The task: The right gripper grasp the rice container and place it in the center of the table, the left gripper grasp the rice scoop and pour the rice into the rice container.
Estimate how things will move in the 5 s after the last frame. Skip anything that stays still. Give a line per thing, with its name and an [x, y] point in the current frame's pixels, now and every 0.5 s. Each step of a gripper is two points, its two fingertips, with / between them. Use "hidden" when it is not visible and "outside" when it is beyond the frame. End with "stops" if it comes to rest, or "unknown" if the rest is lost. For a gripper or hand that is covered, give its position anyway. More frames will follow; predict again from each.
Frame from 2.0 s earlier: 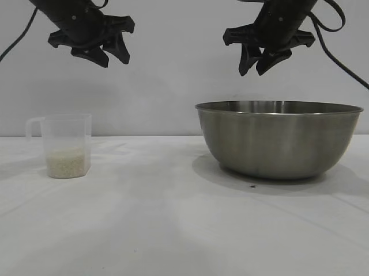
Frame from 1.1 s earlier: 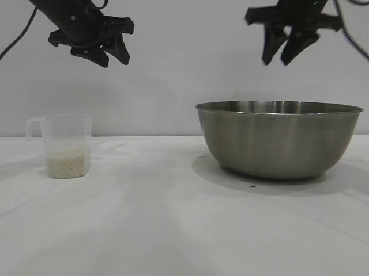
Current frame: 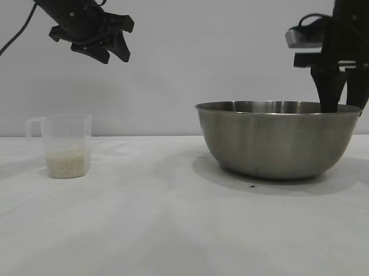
large stainless steel bowl: [278, 139] [260, 141] [206, 151] stops
left gripper: [106, 62]/[127, 60] [106, 62]/[127, 60] [106, 62]/[127, 60] [106, 62]/[127, 60] [106, 61]/[127, 59] [106, 46]/[126, 46] [103, 54]/[123, 52] [55, 65]/[79, 65] [19, 61]/[46, 59] [11, 96]/[8, 60] [15, 119]/[13, 108]
right gripper: [331, 118]/[354, 117] [319, 124]/[327, 123] [271, 132]/[279, 130] [246, 84]/[274, 83] [263, 21]/[290, 25] [364, 21]/[368, 25] outside outside outside outside outside

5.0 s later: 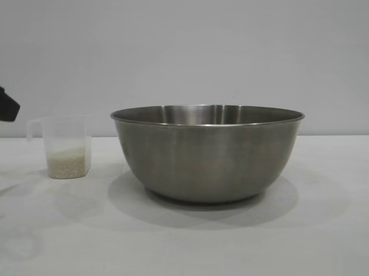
clear plastic measuring cup: [65, 145] [65, 145] [65, 145] [65, 145] [63, 141] [63, 130] [93, 82] [139, 49] [160, 55] [175, 63] [186, 69]
left gripper: [15, 117]/[13, 106] [24, 132]/[19, 120] [35, 138]/[27, 122] [47, 144]/[35, 123] [54, 134]/[47, 128] [59, 116]/[53, 111] [90, 64]/[85, 58] [145, 15]/[138, 13] [179, 24]/[180, 15] [200, 34]/[203, 25] [214, 41]/[220, 32]

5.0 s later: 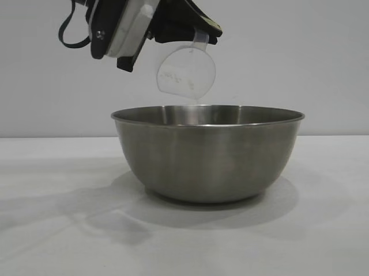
clear plastic measuring cup: [186, 70] [175, 37] [111, 35] [64, 121] [72, 149] stops
left gripper: [215, 41]/[221, 32] [190, 5]/[186, 1] [110, 13]/[106, 8] [64, 107]/[58, 102] [61, 137]/[55, 133] outside outside outside outside outside outside

